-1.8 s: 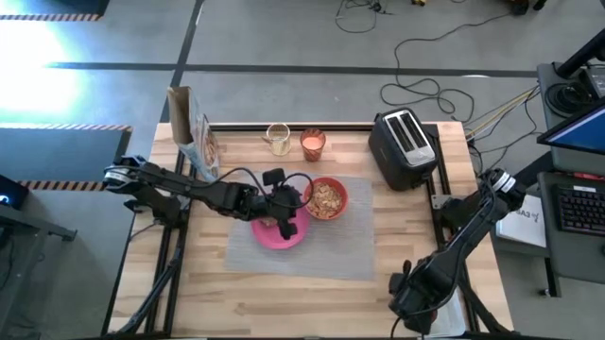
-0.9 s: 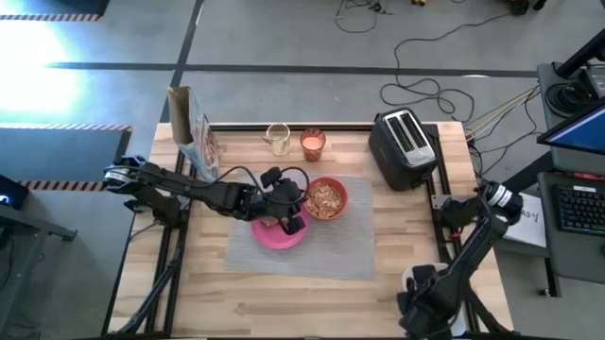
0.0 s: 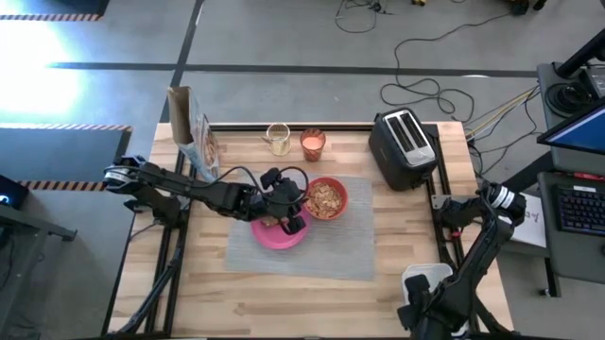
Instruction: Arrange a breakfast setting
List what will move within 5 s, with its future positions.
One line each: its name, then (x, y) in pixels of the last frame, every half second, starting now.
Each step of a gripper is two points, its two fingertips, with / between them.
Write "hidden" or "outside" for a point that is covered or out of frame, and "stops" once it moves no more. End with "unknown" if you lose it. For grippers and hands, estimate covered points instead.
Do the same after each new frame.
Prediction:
robot's right gripper: (427, 326)/(420, 308) (436, 323)/(427, 306) (438, 313)/(430, 297) (439, 332)/(430, 314) (448, 326)/(439, 308) (454, 318)/(445, 301) (449, 322)/(439, 305) (447, 320)/(438, 306) (451, 327)/(443, 315) (454, 316)/(449, 304) (407, 286)/(403, 273)

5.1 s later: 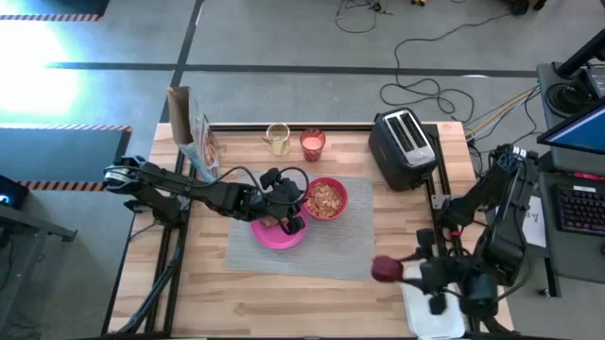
dark red fruit: (387, 269) (358, 245) (331, 235) (325, 233) (321, 237) (318, 240) stops
robot's left gripper: (305, 192)/(308, 198) (305, 192)/(308, 198) (305, 192)/(307, 198) (304, 192)/(307, 198) (304, 192)/(307, 198) (303, 192)/(306, 198) (302, 192)/(305, 198) (288, 169)/(293, 173) (282, 156)/(287, 157) (279, 151)/(285, 151) (270, 147)/(274, 151)
robot's right gripper: (398, 278)/(396, 265) (364, 253)/(366, 242) (337, 243)/(340, 233) (332, 241)/(335, 232) (328, 239)/(334, 226) (329, 249)/(334, 234) (335, 241)/(340, 226) (337, 229)/(344, 212) (339, 227)/(345, 210) (338, 220)/(344, 204) (340, 216)/(346, 199)

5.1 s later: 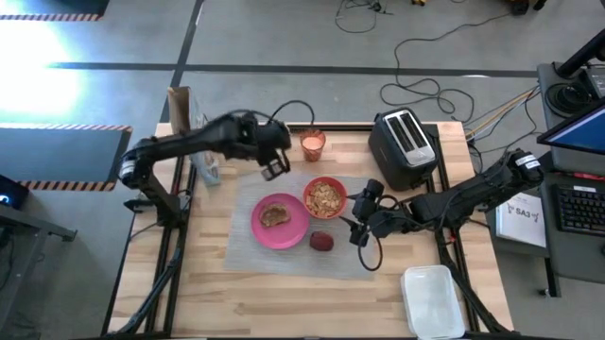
metal spoon: hidden hidden (273, 143) (273, 143) (274, 142) (276, 139) (279, 135) (297, 184) (310, 208) (310, 218) (313, 216)
robot's left gripper: (267, 144)/(271, 150) (261, 140)/(259, 146) (262, 133)/(260, 137) (267, 138)/(265, 143) (268, 141)/(268, 142) (266, 140)/(266, 140) (270, 136)/(270, 136) (280, 180)/(280, 180) (293, 211)/(293, 211) (292, 219)/(292, 219) (297, 218)/(297, 218)
robot's right gripper: (341, 216)/(346, 199) (343, 215)/(349, 199) (343, 212)/(349, 195) (343, 204)/(350, 188) (343, 204)/(350, 188) (343, 204)/(350, 188) (340, 204)/(347, 188) (329, 216)/(332, 197) (326, 225)/(327, 205) (326, 222)/(326, 212) (326, 219)/(326, 217)

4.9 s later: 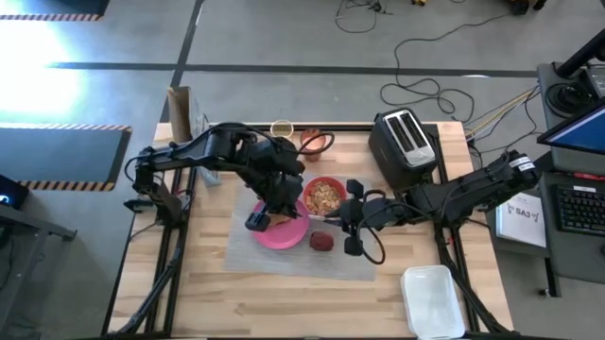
metal spoon: (313, 216) (314, 216) (319, 213) (323, 211) (348, 208) (361, 212) (357, 217) (353, 224) (353, 227) stops
robot's left gripper: (296, 218)/(296, 218) (298, 218)/(298, 218) (303, 209)/(303, 209) (307, 186)/(304, 197) (300, 155)/(299, 168) (295, 153)/(294, 165) (294, 148)/(293, 161) (294, 148)/(293, 161) (292, 148)/(290, 161) (304, 155)/(300, 166) (306, 143)/(303, 152)
robot's right gripper: (326, 219)/(326, 217) (326, 220)/(326, 216) (328, 219)/(328, 218) (337, 225)/(337, 225) (360, 233)/(361, 232) (365, 235)/(366, 235) (359, 237)/(360, 237) (354, 240)/(355, 240) (351, 241)/(355, 240) (350, 253)/(353, 249) (354, 248)/(356, 244)

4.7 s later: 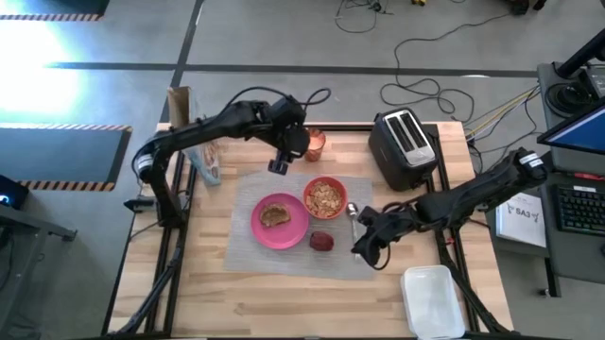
red translucent cup: (313, 144) (313, 144) (313, 144) (313, 144) (313, 144) (312, 145) (308, 150) (302, 156) (297, 162) (284, 169) (273, 176)
robot's left gripper: (304, 146)/(301, 156) (310, 145)/(308, 153) (317, 145)/(315, 152) (312, 147)/(310, 154) (310, 148)/(309, 155) (310, 149)/(309, 156) (310, 151)/(309, 153) (308, 152)/(308, 152) (296, 164)/(296, 164) (291, 173)/(291, 173) (275, 180)/(275, 180)
robot's right gripper: (353, 251)/(355, 247) (354, 245)/(356, 240) (354, 241)/(357, 236) stops

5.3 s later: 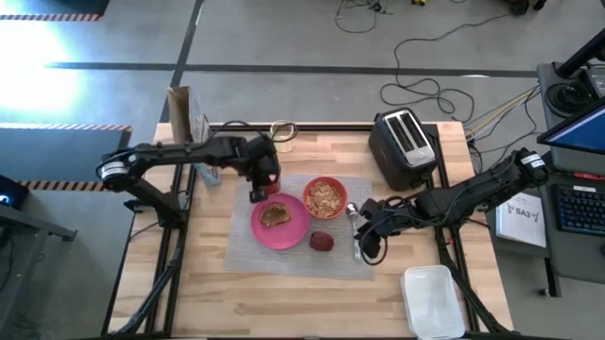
robot's left gripper: (271, 184)/(271, 184) (272, 186)/(272, 188) (275, 183)/(275, 188) (276, 179)/(276, 186) (281, 198)/(279, 206) (283, 228)/(279, 237) (281, 231)/(277, 240) (279, 230)/(277, 238) (290, 232)/(287, 241) (285, 227)/(283, 236) (272, 210)/(272, 218)
robot's right gripper: (356, 237)/(358, 232) (356, 237)/(358, 232) (356, 238)/(358, 233) (358, 242)/(360, 237) (368, 248)/(367, 241) (374, 237)/(371, 231) (375, 240)/(373, 234) (374, 233)/(373, 228) stops

